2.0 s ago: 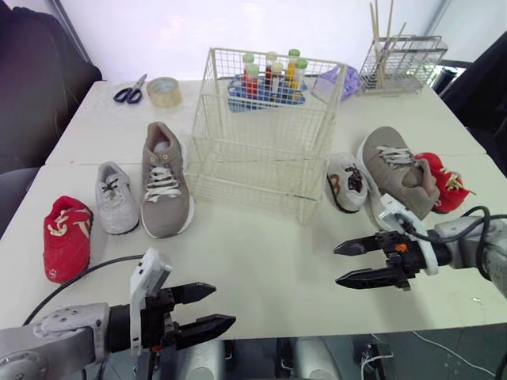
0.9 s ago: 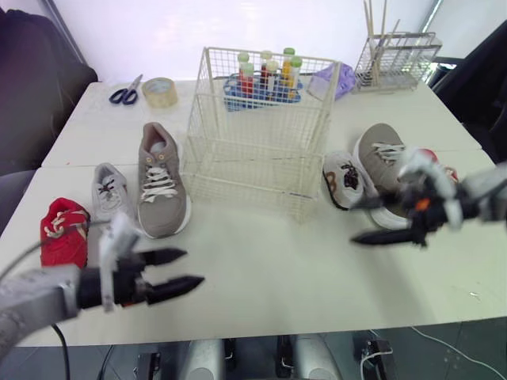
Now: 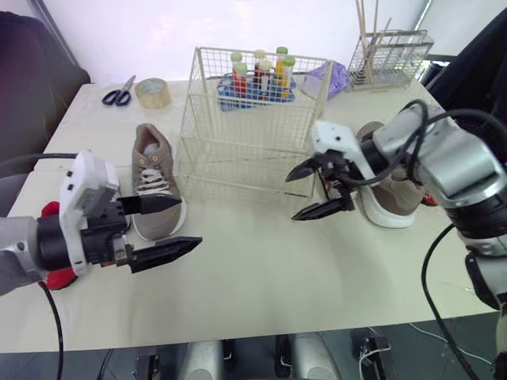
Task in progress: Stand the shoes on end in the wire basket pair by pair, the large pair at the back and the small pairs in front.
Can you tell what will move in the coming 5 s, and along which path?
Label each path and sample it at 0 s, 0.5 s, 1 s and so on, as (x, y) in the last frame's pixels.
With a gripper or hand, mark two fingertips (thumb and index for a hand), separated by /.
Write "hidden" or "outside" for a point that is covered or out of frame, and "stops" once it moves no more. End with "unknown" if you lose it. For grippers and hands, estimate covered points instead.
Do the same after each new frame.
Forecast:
white wire basket: (252, 132) (245, 131) (254, 131) (255, 133) (257, 133) (259, 133) (266, 134) (264, 135) stops
left gripper: (182, 200)/(203, 239) (182, 201)/(205, 237) (184, 202)/(207, 237) (187, 201)/(209, 235) (190, 199)/(211, 233) (211, 206)/(230, 242) (260, 224)/(275, 266) (282, 239)/(298, 285) (279, 244)/(295, 288) (270, 247)/(287, 292) (263, 247)/(278, 290)
right gripper: (285, 180)/(291, 218) (280, 186)/(280, 199) (293, 186)/(292, 193) (298, 188)/(296, 197) (300, 187)/(300, 206) (339, 177)/(333, 203) (426, 160)/(399, 183) (447, 200)/(404, 206) (427, 194)/(387, 193) (405, 188)/(376, 190) (410, 170)/(401, 174)

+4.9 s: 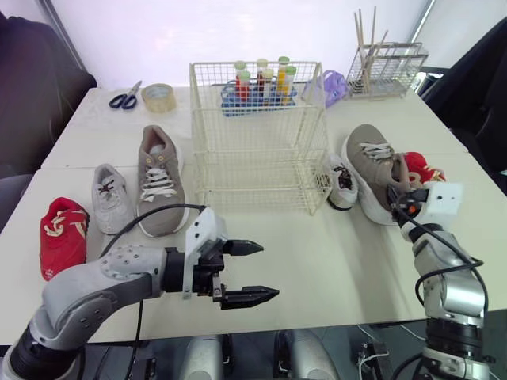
large grey sneaker: (379, 173) (412, 158) (412, 182) (410, 190) (414, 194) (418, 198) (414, 196) (412, 193) (408, 190) (454, 51) (257, 131)
left gripper: (264, 249)/(280, 292) (260, 241)/(271, 283) (264, 247)/(278, 290) (279, 246)/(297, 291) (285, 245)/(305, 288) (287, 250)/(306, 292) (285, 252)/(302, 294) (278, 247)/(296, 287) (275, 244)/(292, 283) (255, 228)/(269, 264) (157, 258)/(175, 284)
right gripper: (398, 182)/(389, 184) (455, 123)/(448, 131) (467, 137)/(431, 143) (484, 178)/(444, 182) (493, 200)/(459, 202) (485, 212)/(452, 210) (477, 216)/(443, 217) (456, 198)/(431, 204) (437, 192)/(425, 197) (505, 51)/(497, 62) (349, 75)/(342, 101)

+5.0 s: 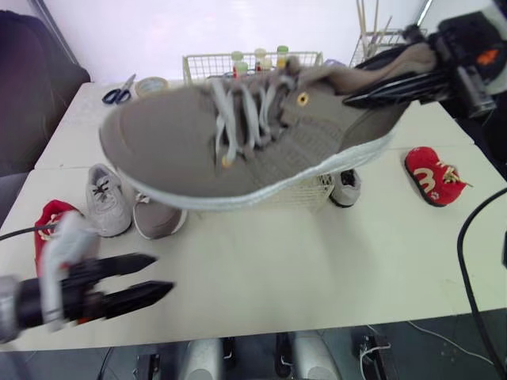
white wire basket: (256, 132) (255, 131) (255, 130) (256, 129) (260, 130) (264, 131) (267, 131) (267, 131) (267, 131) (263, 130) (256, 129)
large grey sneaker: (257, 131) (257, 169) (257, 206) (269, 210) (279, 171) (276, 131) (279, 134) (283, 140) (288, 139) (305, 51) (303, 6)
large grey sneaker: (158, 183) (156, 182) (155, 180) (156, 179) (160, 178) (163, 178) (166, 177) (166, 177) (165, 177) (163, 177) (156, 180)
left gripper: (157, 258)/(175, 284) (181, 243)/(193, 274) (204, 228)/(211, 264) (231, 225)/(238, 252) (251, 214)/(263, 227) (258, 193)/(270, 201) (257, 193)/(269, 201) (257, 196)/(269, 206) (259, 199)/(272, 211) (239, 205)/(258, 234) (203, 184)/(227, 215)
right gripper: (349, 75)/(342, 101) (322, 114)/(323, 136) (296, 153)/(305, 171) (285, 142)/(305, 179) (306, 120)/(324, 160) (332, 125)/(337, 138) (320, 125)/(320, 139) (314, 138)/(306, 152) (314, 141)/(304, 149) (342, 46)/(333, 54) (342, 0)/(333, 0)

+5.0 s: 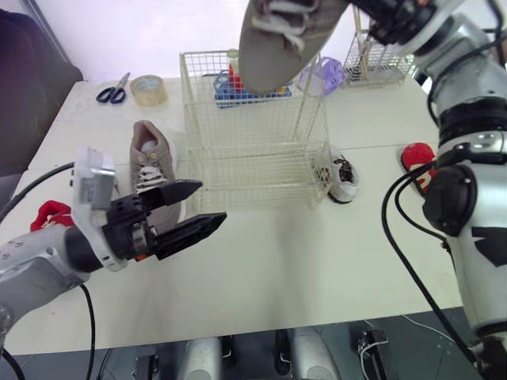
white wire basket: (256, 129) (256, 129) (255, 129) (258, 131) (258, 131) (258, 131) (258, 131) (257, 132) (257, 133) (259, 132) (268, 131)
large grey sneaker: (303, 6) (299, 8) (294, 15) (281, 55) (286, 69) (286, 77) (283, 83) (281, 85) (280, 85) (282, 82) (296, 59)
left gripper: (203, 184)/(227, 215) (197, 180)/(223, 208) (200, 185)/(225, 213) (205, 189)/(232, 215) (207, 190)/(234, 215) (205, 189)/(232, 214) (191, 186)/(218, 211) (194, 181)/(220, 205) (203, 178)/(227, 201) (212, 178)/(236, 200) (217, 179)/(240, 201)
right gripper: (342, 0)/(333, 0) (329, 0)/(320, 0) (322, 3)/(311, 9) (308, 39)/(290, 57) (318, 54)/(294, 76) (342, 37)/(318, 66) (370, 18)/(346, 50) (346, 44)/(315, 63) (334, 62)/(298, 69) (332, 60)/(313, 65) (336, 31)/(322, 40)
human hand: outside outside outside (454, 106)/(453, 117) (450, 111)/(450, 120) outside (448, 110)/(452, 119) stops

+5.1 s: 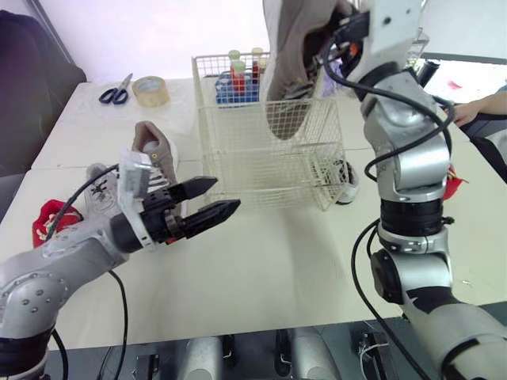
large grey sneaker: (299, 54) (302, 63) (304, 71) (304, 73) (301, 75) (299, 76) (306, 73) stops
left gripper: (218, 180)/(241, 201) (218, 180)/(241, 202) (216, 181)/(240, 202) (216, 181)/(239, 201) (216, 180)/(239, 200) (217, 179)/(239, 199) (218, 179)/(240, 199) (217, 179)/(240, 198) (216, 179)/(239, 198) (211, 181)/(232, 200) (128, 171)/(157, 183)
right gripper: (337, 24)/(323, 33) (333, 36)/(319, 48) (333, 49)/(317, 62) (336, 54)/(318, 67) (338, 53)/(321, 65) (340, 52)/(323, 64) (347, 44)/(325, 59) (352, 39)/(320, 63) (356, 36)/(315, 66) outside (265, 89)/(271, 143)

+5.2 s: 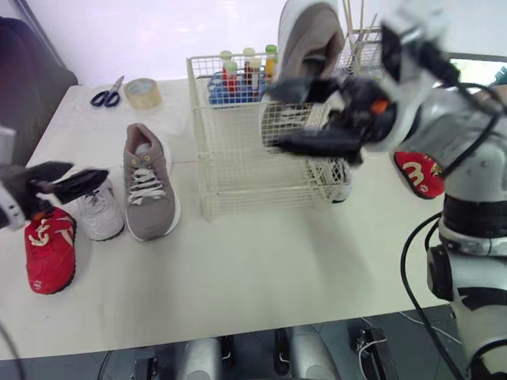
white wire basket: (265, 133) (270, 132) (274, 132) (278, 131) (284, 132) stops
large grey sneaker: (302, 76) (306, 76) (311, 75) (316, 75) (323, 75) (329, 76) (327, 77) (326, 78) stops
large grey sneaker: (151, 183) (154, 182) (157, 181) (154, 165) (123, 86) (114, 25) (188, 28) (247, 38) (244, 59) (239, 71) (239, 78)
left gripper: (74, 165)/(109, 172) (103, 168)/(128, 173) (132, 171)/(147, 174) (146, 158)/(154, 159) (103, 79)/(118, 77) (83, 16)/(104, 12) (160, 18)/(181, 15) (222, 24)/(242, 25) (218, 44)/(243, 58) (213, 58)/(244, 86) (211, 57)/(239, 91)
right gripper: (265, 89)/(271, 143) (268, 114)/(271, 168) (270, 138)/(271, 194) (281, 149)/(278, 204) (322, 108)/(310, 156) (358, 77)/(339, 118) (376, 84)/(352, 123) (388, 90)/(361, 127) (377, 92)/(351, 128) (365, 95)/(340, 130) (359, 97)/(335, 132)

